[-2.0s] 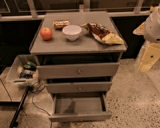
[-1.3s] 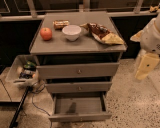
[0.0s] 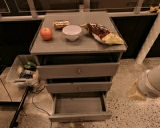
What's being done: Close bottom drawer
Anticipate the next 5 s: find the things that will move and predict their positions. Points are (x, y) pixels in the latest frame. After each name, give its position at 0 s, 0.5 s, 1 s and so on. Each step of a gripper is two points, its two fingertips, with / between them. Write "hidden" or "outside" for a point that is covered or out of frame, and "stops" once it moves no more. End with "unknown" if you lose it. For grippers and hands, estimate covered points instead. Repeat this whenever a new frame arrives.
robot gripper with yellow fingers: (127, 92)/(127, 96) (127, 93)/(127, 97) (121, 97)/(121, 101) (115, 102)/(114, 106) (110, 104)/(110, 108) (107, 105)/(106, 108) (103, 105)/(103, 107) (100, 106)/(100, 108) (99, 106)/(98, 108) (98, 110)/(97, 111) (97, 113)/(96, 115)

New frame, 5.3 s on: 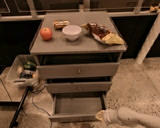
gray wooden drawer with knob: (80, 108) (80, 108) (80, 108) (80, 108) (80, 108) (80, 108) (80, 108) (80, 108) (80, 108) (80, 104) (80, 101)
robot gripper with yellow fingers: (96, 115)/(96, 117) (94, 116)/(94, 117) (92, 116)/(92, 118) (91, 117)/(91, 119) (91, 119)/(91, 121) (92, 120)/(92, 122) (92, 121)/(92, 122) (92, 120)/(91, 124) (94, 117)/(90, 127) (93, 112)/(89, 125) (92, 107)/(87, 123)

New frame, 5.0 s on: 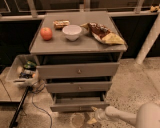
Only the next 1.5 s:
robot gripper with yellow fingers: (92, 107)/(87, 123) (91, 106)/(87, 119) (90, 105)/(87, 114) (89, 104)/(87, 112)

